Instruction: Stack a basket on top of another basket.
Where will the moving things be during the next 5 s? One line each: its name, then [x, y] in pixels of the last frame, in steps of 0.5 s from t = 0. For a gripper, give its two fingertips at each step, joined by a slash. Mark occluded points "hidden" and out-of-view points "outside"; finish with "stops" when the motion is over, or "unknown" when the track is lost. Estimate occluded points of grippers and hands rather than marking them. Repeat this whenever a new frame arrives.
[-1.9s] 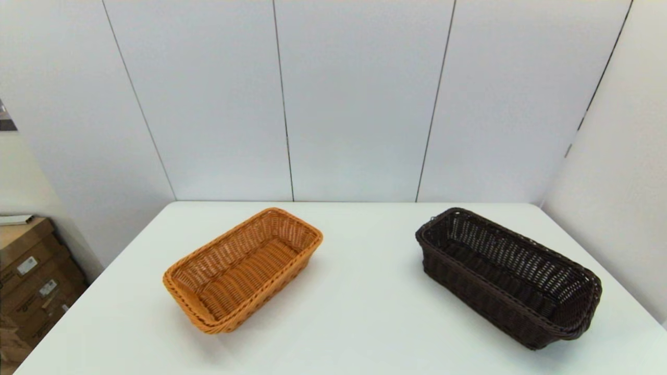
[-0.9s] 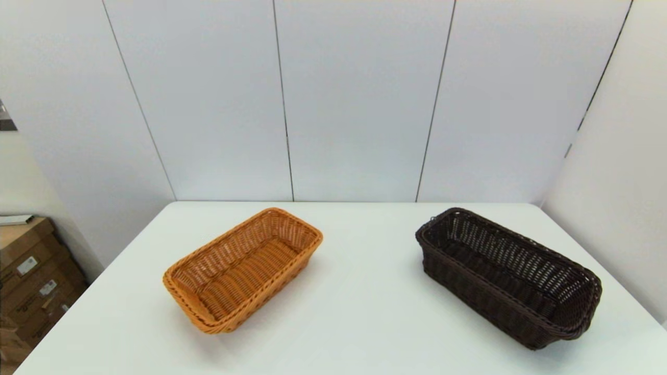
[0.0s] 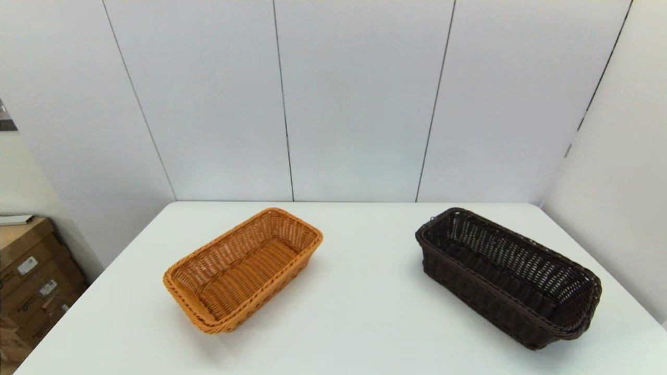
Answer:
orange wicker basket: [244, 270] [244, 270] [244, 270] [244, 270] [244, 270] [244, 270] [244, 270] [244, 270] [255, 264] [264, 265] [260, 237]
robot's left gripper: outside outside [30, 299]/[107, 246] [115, 293]/[173, 254] [168, 294]/[217, 262] [183, 305]/[231, 273] [177, 317]/[226, 283] [184, 328]/[232, 295] [203, 321]/[227, 303] [214, 307]/[220, 302] [211, 278]/[217, 273]

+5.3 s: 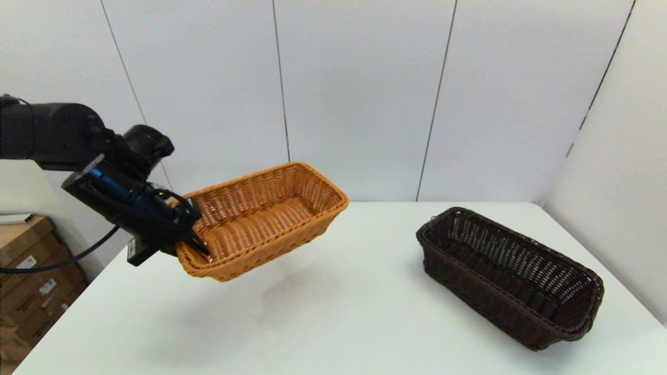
orange wicker basket: [257, 221] [274, 220] [292, 227] [307, 243] [323, 261] [339, 279] stops
robot's left gripper: [204, 252]/[210, 247] [201, 226]/[207, 222] [229, 239]/[235, 237] [269, 264]/[274, 262] [279, 279]/[284, 278] [282, 286]/[287, 284] [281, 285]/[287, 284] [279, 284]/[284, 282] [265, 282]/[290, 273] [227, 229]/[260, 213] [77, 183]/[134, 153]

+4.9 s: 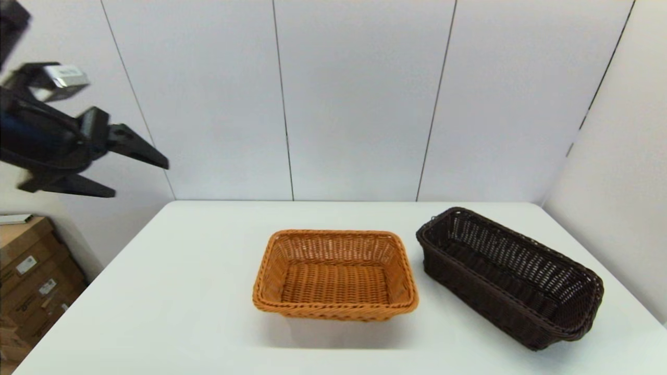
robot's left gripper: [110, 185]/[161, 157] outside outside outside outside outside stops

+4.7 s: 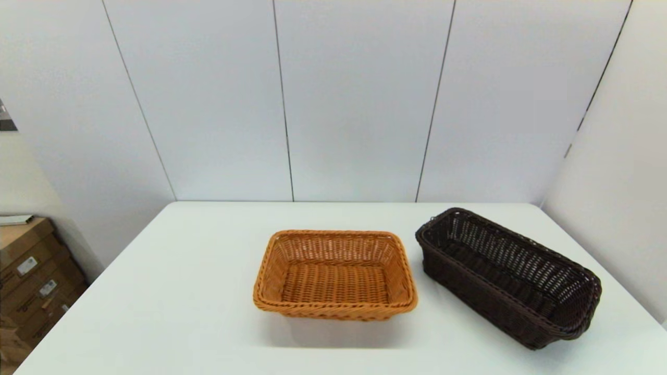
dark brown wicker basket: [509, 277] [509, 277] [509, 277] [509, 277] [509, 277] [509, 277] [508, 276] [506, 273] [525, 259] [554, 214] [505, 204]
robot's right gripper: outside outside [630, 245]/outside [578, 285]/[651, 326] [550, 298]/[616, 337] [534, 305]/[589, 345] [546, 314]/[574, 336] [558, 316]/[565, 321] [589, 283]/[596, 289] [633, 245]/[641, 251] [611, 232]/[618, 237]

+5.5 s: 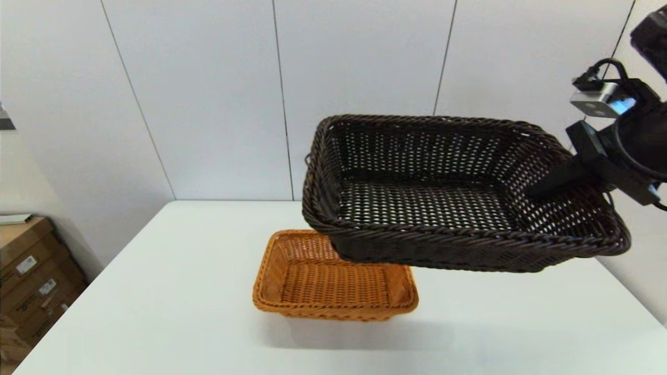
dark brown wicker basket: [459, 195] [366, 206] [337, 228] [330, 236] [327, 242] [330, 247] [333, 251] stops
robot's right gripper: [524, 201]/[530, 204] [437, 211]/[443, 214] [399, 231]/[405, 233] [393, 240]/[399, 242] [389, 244]/[395, 246] [392, 249]/[397, 251] [393, 251]/[399, 253] [391, 248]/[408, 254] [400, 218]/[432, 232] [459, 168]/[501, 186] [648, 130]/outside

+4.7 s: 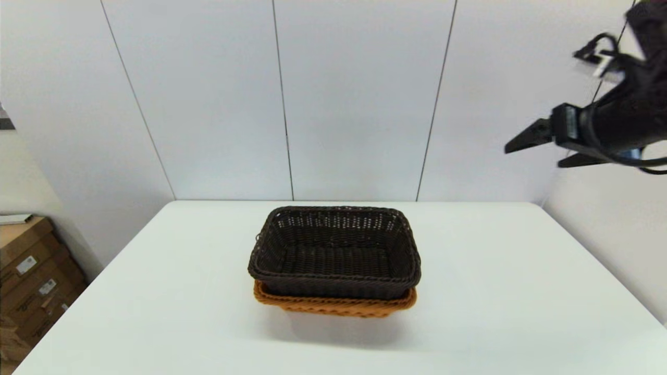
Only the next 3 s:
robot's right gripper: [509, 156]/[558, 169] outside/[578, 37] outside outside outside outside outside

